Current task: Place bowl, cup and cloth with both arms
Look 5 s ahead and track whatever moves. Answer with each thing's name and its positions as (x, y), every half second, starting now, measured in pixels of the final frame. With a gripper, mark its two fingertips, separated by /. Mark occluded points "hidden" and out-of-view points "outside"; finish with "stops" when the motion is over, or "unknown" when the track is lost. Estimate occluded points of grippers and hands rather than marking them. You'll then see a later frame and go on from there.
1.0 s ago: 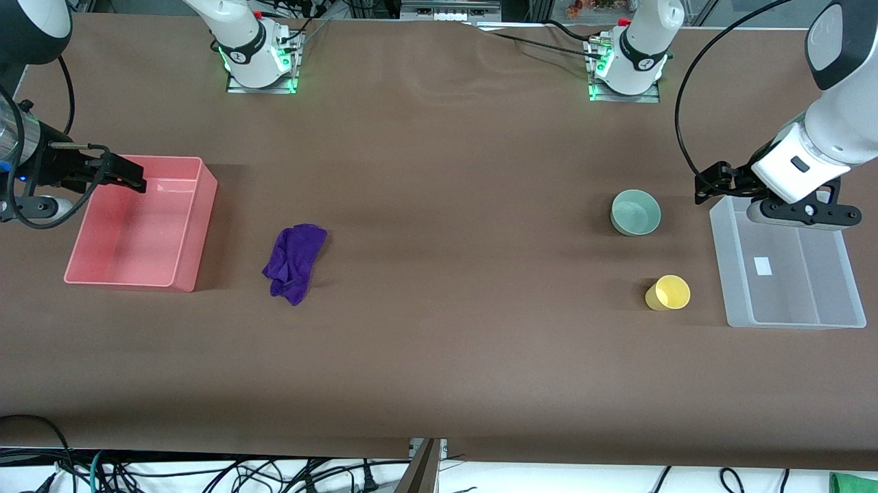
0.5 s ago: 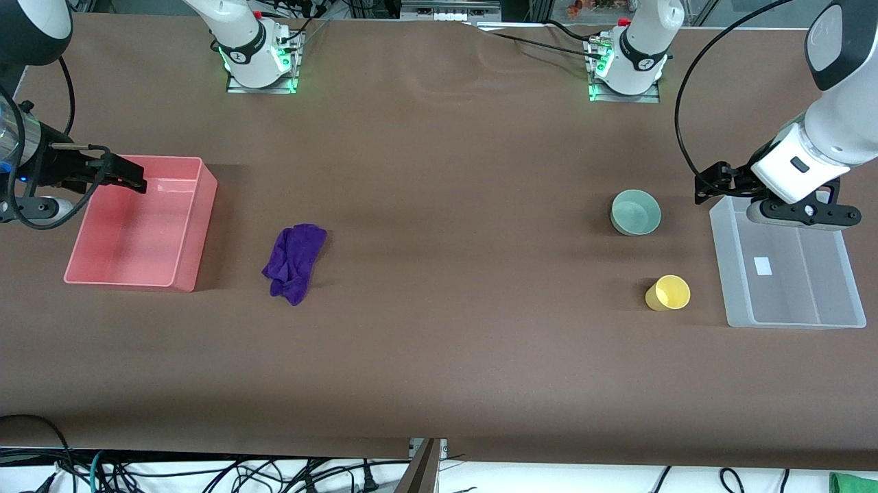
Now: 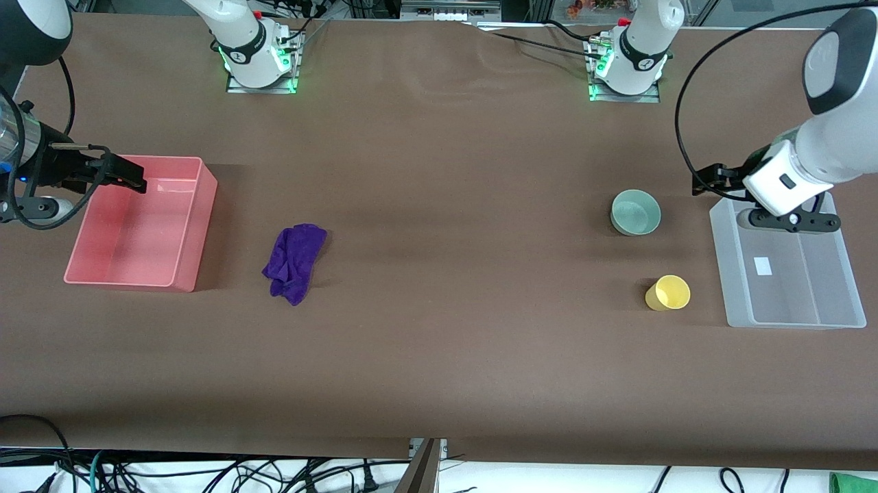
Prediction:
green bowl: (635, 212) (635, 212) (635, 212) (634, 212) (626, 210) (690, 218) (770, 225) (766, 242) stops
purple cloth: (295, 262) (295, 262) (295, 262) (295, 262) (295, 262) (295, 262) (296, 261) (268, 253) (179, 225) (103, 194) (149, 219)
robot's left gripper: (695, 190)/(744, 194) (670, 201)/(713, 205) (636, 209)/(670, 222) (633, 211)/(657, 222) (645, 220)/(646, 221) (695, 232)/(696, 233) (813, 234)/(814, 235) (781, 256)/(783, 257) (784, 263)/(814, 275) (688, 290)/(725, 291) (678, 292)/(690, 292)
robot's right gripper: (86, 188)/(141, 187) (86, 188)/(141, 187) (88, 189)/(142, 188) (147, 230)/(193, 228) (205, 258)/(244, 255) (247, 263)/(283, 268) (279, 272)/(304, 276) (283, 275)/(288, 276) (132, 223)/(138, 222) (98, 211)/(103, 210) (122, 228)/(139, 226)

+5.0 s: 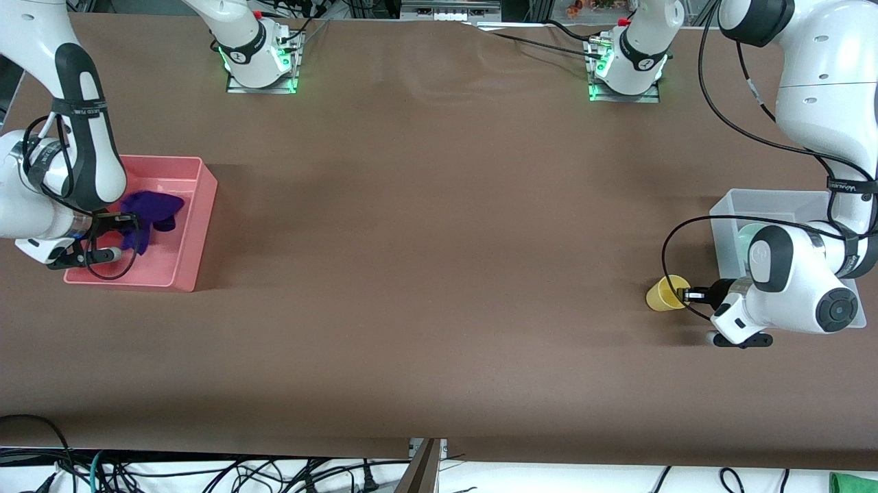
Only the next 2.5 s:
yellow cup: (668, 293) (683, 285) (777, 236) (776, 236) (768, 242) (766, 244)
robot's left gripper: (678, 292)/(692, 292) (698, 284)/(699, 284) (793, 241)/(795, 241) (782, 241)/(795, 244) (774, 233)/(821, 246) (705, 220)/(756, 226)
robot's right gripper: (124, 227)/(138, 224) (87, 224)/(133, 212) (96, 196)/(146, 191) (81, 169)/(137, 165) (90, 176)/(145, 173) (87, 180)/(142, 178)

